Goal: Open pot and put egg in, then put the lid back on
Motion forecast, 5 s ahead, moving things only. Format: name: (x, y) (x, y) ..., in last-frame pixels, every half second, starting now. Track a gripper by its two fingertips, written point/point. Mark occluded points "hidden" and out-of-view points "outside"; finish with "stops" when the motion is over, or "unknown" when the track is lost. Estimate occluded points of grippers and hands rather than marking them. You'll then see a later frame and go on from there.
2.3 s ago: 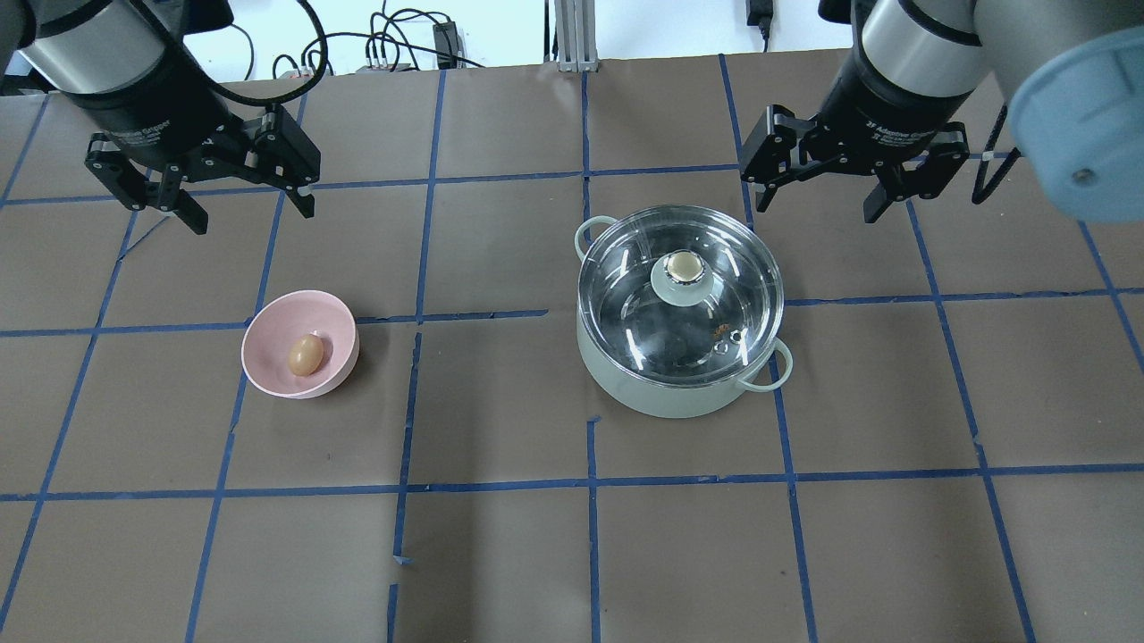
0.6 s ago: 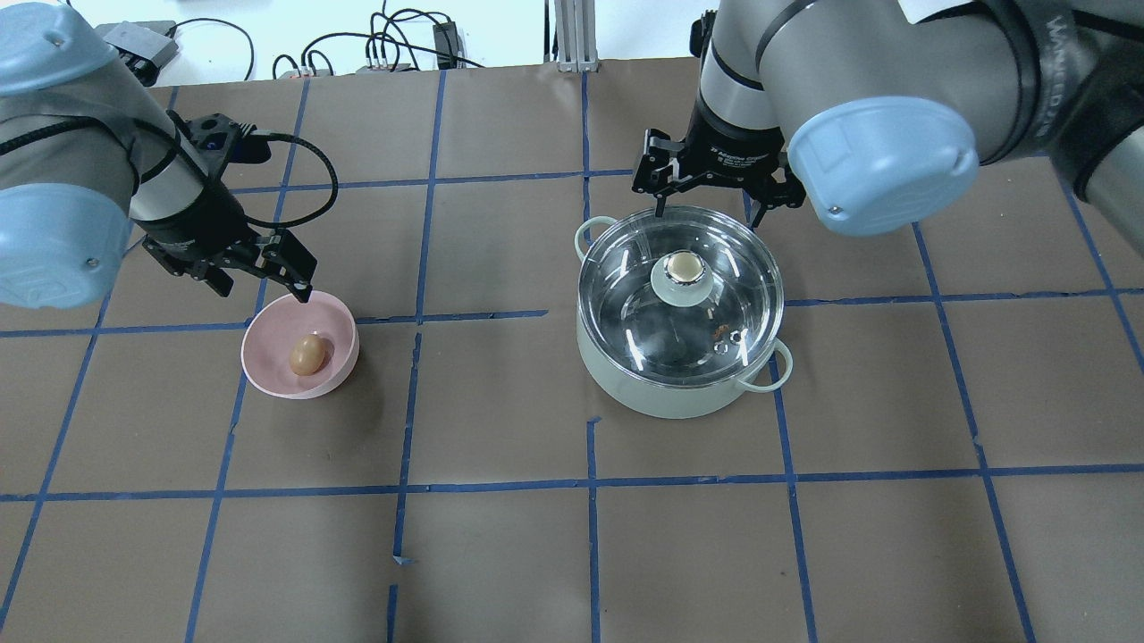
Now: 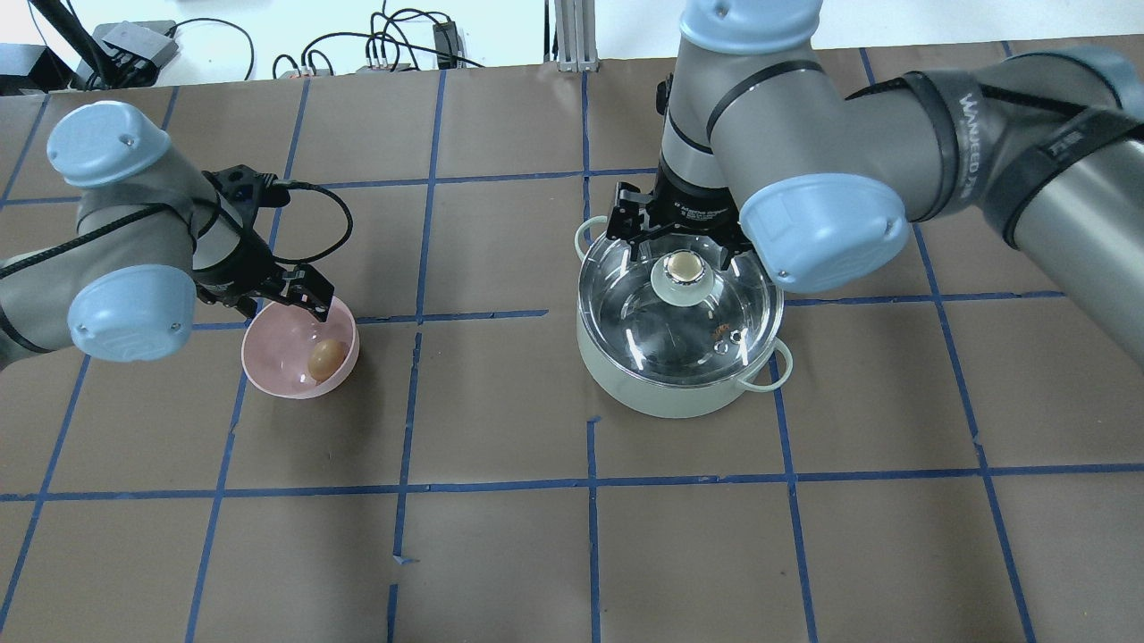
glass pot lid: (681, 295) (681, 295) (681, 295) (681, 295) (681, 295) (681, 295) (681, 293) (711, 243) (759, 181) (793, 165) (812, 155)
robot's left gripper: (258, 312)/(323, 315) (264, 330)/(328, 327) (267, 338)/(331, 332) (272, 343)/(334, 337) (274, 344)/(336, 338) (276, 345)/(338, 340) (279, 342)/(339, 341) (282, 342)/(339, 343) (285, 345)/(338, 345) stops
robot's right gripper: (640, 252)/(722, 261) (637, 269)/(716, 276) (637, 270)/(710, 274) (644, 276)/(708, 279) (649, 267)/(718, 269) (654, 269)/(718, 271) (665, 270)/(705, 271) (675, 220)/(717, 222) (761, 136)/(808, 140) (800, 121)/(848, 126) (800, 119)/(849, 124)

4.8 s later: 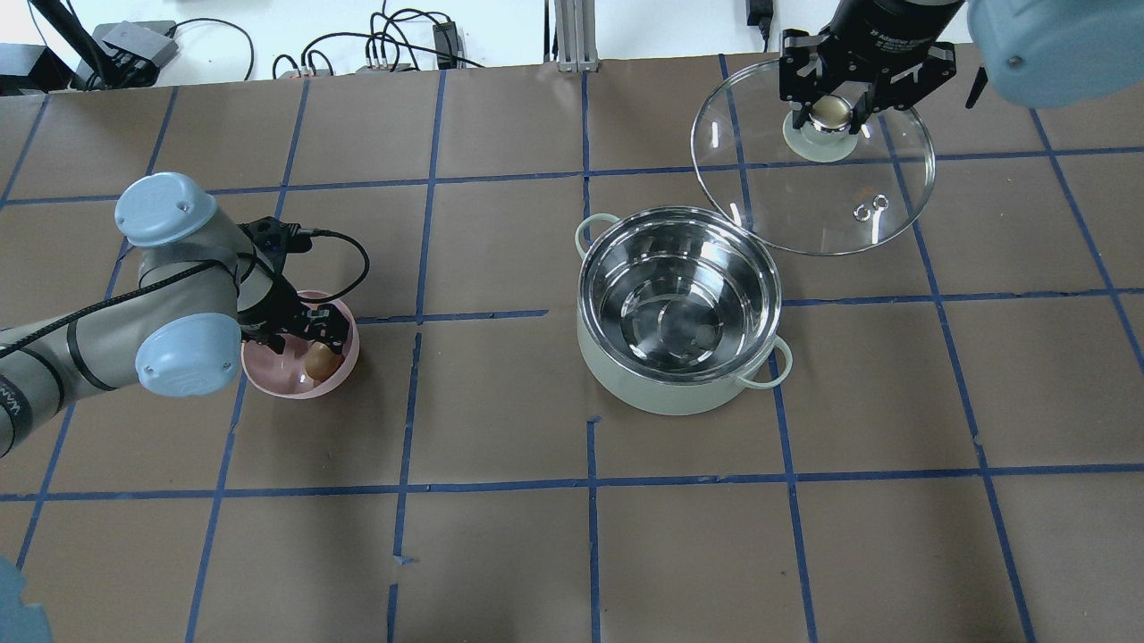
brown egg: (322, 361) (318, 363) (315, 361) (312, 320) (311, 278) (344, 244) (519, 249) (609, 264) (645, 263) stops
glass pot lid: (813, 155) (811, 156) (808, 163) (808, 163) (808, 163) (813, 164) (875, 161) (884, 162) (883, 175) (880, 180) (876, 187)
robot's left gripper: (286, 348)/(339, 348) (294, 353)/(336, 353) (301, 353)/(330, 353) (296, 340)/(326, 340) (298, 272)/(331, 273) (381, 222)/(417, 219) (502, 247)/(538, 239) (592, 258)/(627, 249) (628, 255)/(661, 243) stops
robot's right gripper: (802, 119)/(850, 124) (799, 120)/(847, 125) (796, 127)/(844, 131) (795, 129)/(843, 133) (796, 129)/(844, 132) (811, 130)/(859, 134) (862, 127)/(911, 128) (873, 128)/(922, 130) (876, 141)/(924, 143) (871, 146)/(919, 148) (868, 153)/(916, 156)

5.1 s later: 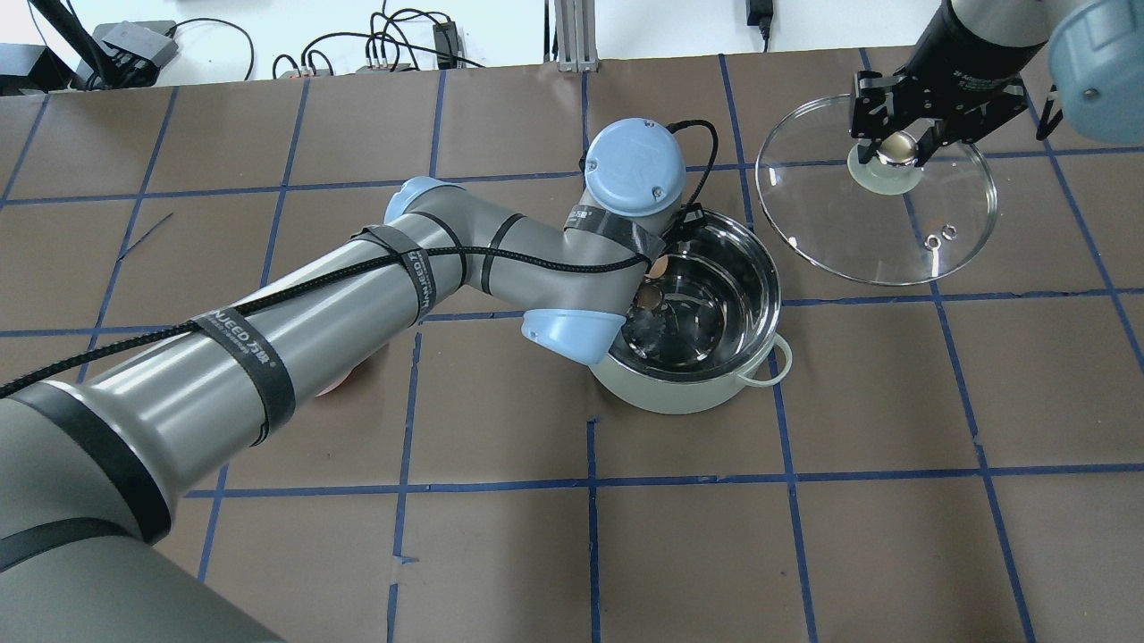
glass pot lid: (876, 188) (877, 191) (860, 205) (802, 223) (733, 243) (684, 270) (671, 278) (665, 282) (669, 282) stops
robot's left gripper: (633, 256)/(664, 245) (617, 251)/(675, 231) (568, 230)/(638, 208) (445, 215)/(524, 199) (282, 236)/(374, 230) (233, 224)/(329, 220) (226, 221)/(324, 215) (226, 226)/(323, 220) (238, 232)/(333, 225) stops
robot's right gripper: (867, 154)/(915, 157) (869, 157)/(917, 160) (862, 165)/(909, 168) (793, 190)/(838, 198) (711, 211)/(754, 223) (676, 234)/(717, 247) (653, 250)/(692, 263) (652, 249)/(691, 260) (658, 249)/(697, 259) stops

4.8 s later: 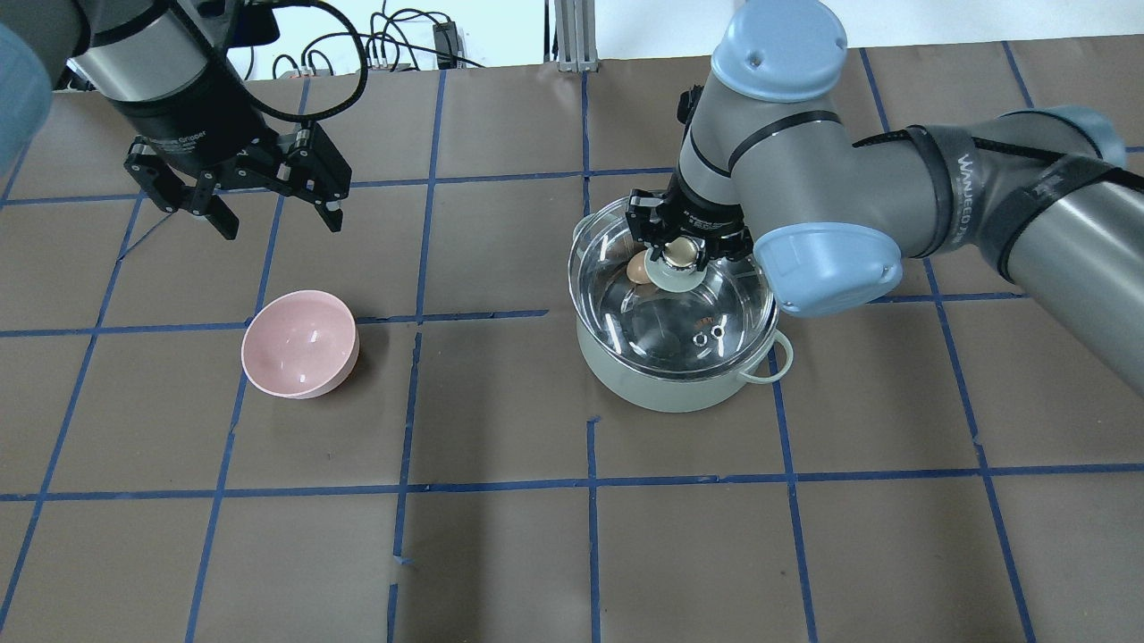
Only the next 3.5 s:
robot's right gripper: (660, 252)/(700, 261) (665, 253)/(705, 261) (682, 245)/(722, 254) (682, 244)/(722, 254) (679, 246)/(727, 257) (669, 239)/(744, 256) (717, 192)/(798, 208) (767, 193)/(860, 208)

